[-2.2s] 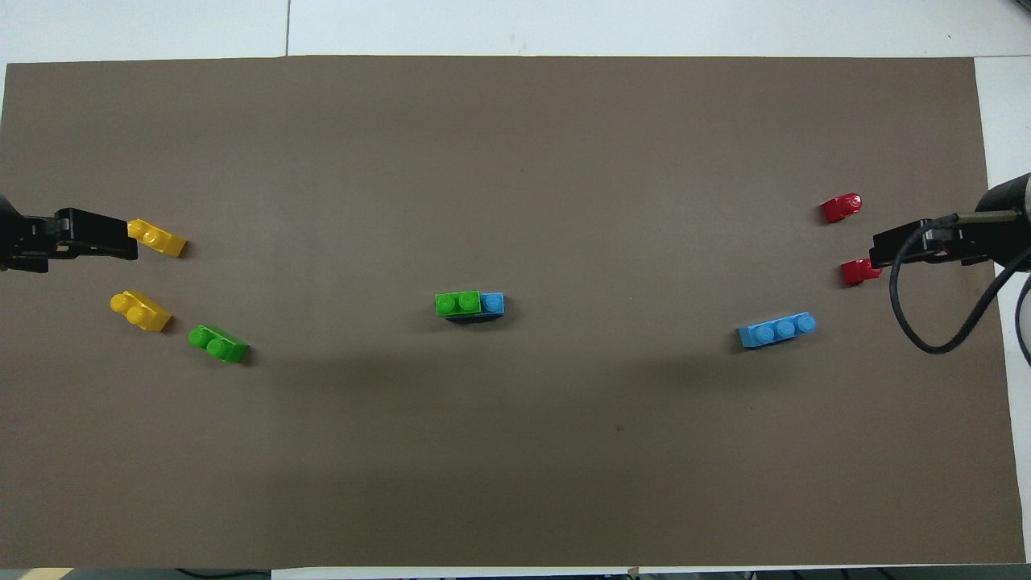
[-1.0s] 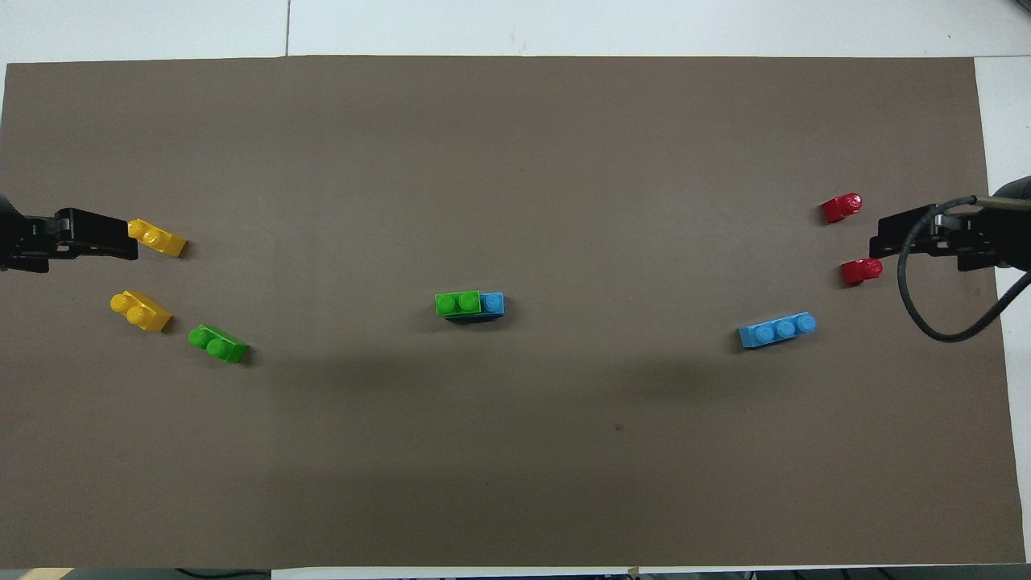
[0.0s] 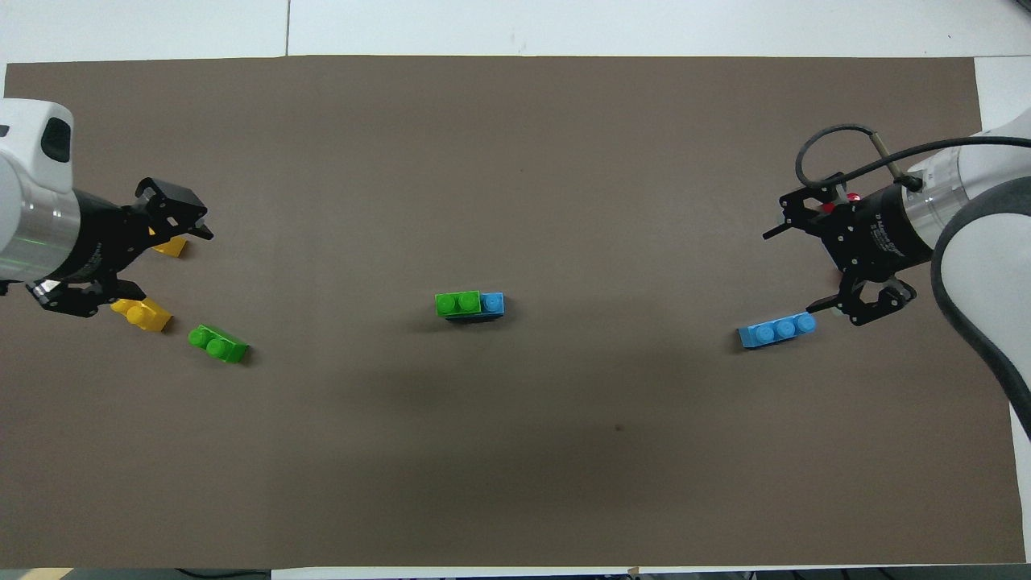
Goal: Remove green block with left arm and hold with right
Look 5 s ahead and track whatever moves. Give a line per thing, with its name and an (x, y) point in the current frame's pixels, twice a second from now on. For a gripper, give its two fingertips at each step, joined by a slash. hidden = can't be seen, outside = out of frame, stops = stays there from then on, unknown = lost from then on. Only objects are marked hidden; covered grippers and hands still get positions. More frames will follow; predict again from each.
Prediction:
robot's left gripper: (200, 232)/(137, 287) (274, 220)/(247, 294) (357, 238)/(350, 311) (405, 248)/(408, 313) (419, 265)/(425, 326) (430, 271)/(439, 330) (437, 277)/(446, 335) (443, 281)/(452, 338) (442, 280)/(451, 337) (440, 280)/(449, 337) (442, 294)/(446, 316)
robot's right gripper: (809, 304)/(769, 237) (687, 286)/(673, 217) (597, 300)/(591, 235) (555, 321)/(550, 258) (534, 329)/(531, 269) (518, 331)/(515, 273) (507, 333)/(505, 277) (497, 336)/(494, 280) (493, 326)/(491, 293) (491, 318)/(491, 298) (490, 315)/(490, 294)

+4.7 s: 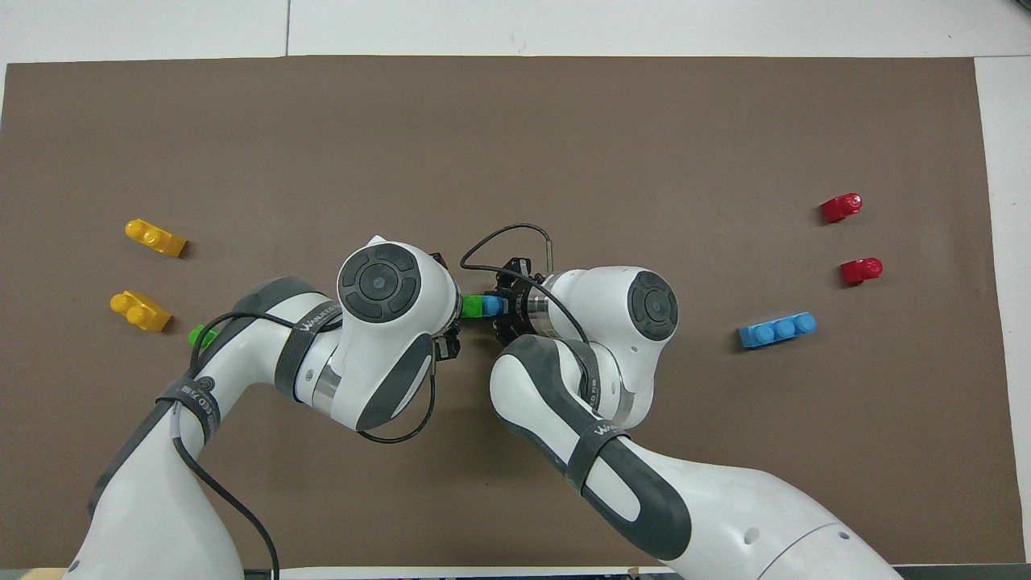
green block: (461, 306) (458, 302) (408, 290) (307, 275) (231, 270) stops
long blue block: (474, 308) (471, 306) (469, 305) (512, 257) (633, 204) (723, 200) (759, 223) (755, 232) stops
robot's left gripper: (442, 289)/(448, 328) (441, 294)/(445, 315) (403, 285)/(406, 309) (285, 253)/(281, 276) (221, 254)/(210, 275) (218, 246)/(206, 265) (230, 253)/(218, 270) (222, 252)/(209, 269) (230, 238)/(196, 280) (218, 229)/(176, 272) (175, 208)/(111, 238)
robot's right gripper: (491, 315)/(491, 294) (490, 314)/(490, 294) (488, 313)/(488, 293) (502, 275)/(500, 254) (657, 200)/(652, 177) (750, 214)/(745, 192) (774, 233)/(770, 213) (768, 241)/(764, 221) (766, 245)/(762, 225) (772, 252)/(763, 209) (821, 230)/(803, 171)

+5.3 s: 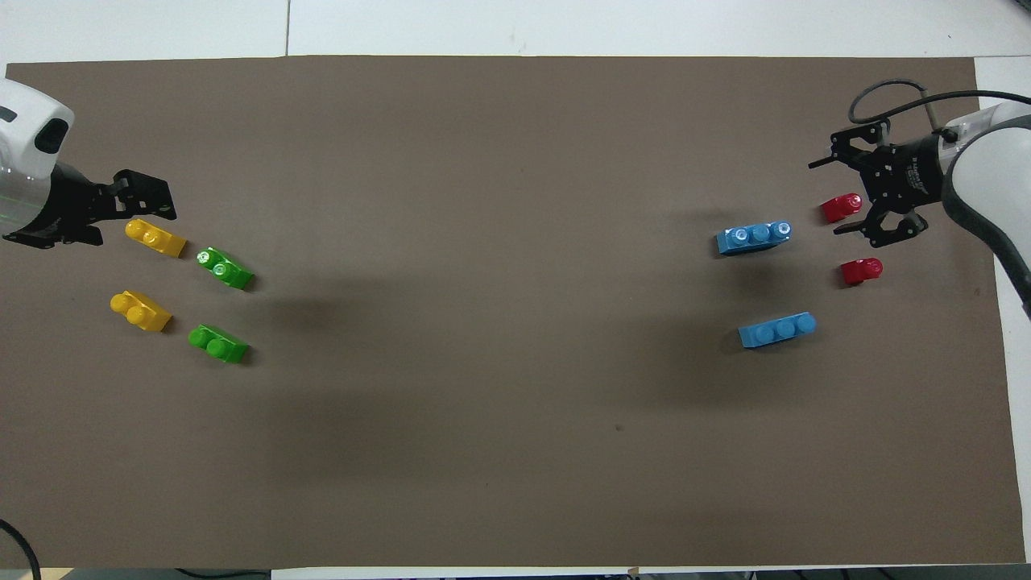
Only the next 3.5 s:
robot's left gripper: (154, 218)/(81, 237) (122, 246)/(39, 259) stops
robot's right gripper: (857, 223)/(826, 166) (923, 225)/(856, 194) (937, 263)/(853, 261) (959, 255)/(873, 259) (954, 248)/(869, 251) (965, 247)/(877, 252) (965, 250)/(877, 254) (964, 256)/(877, 260)

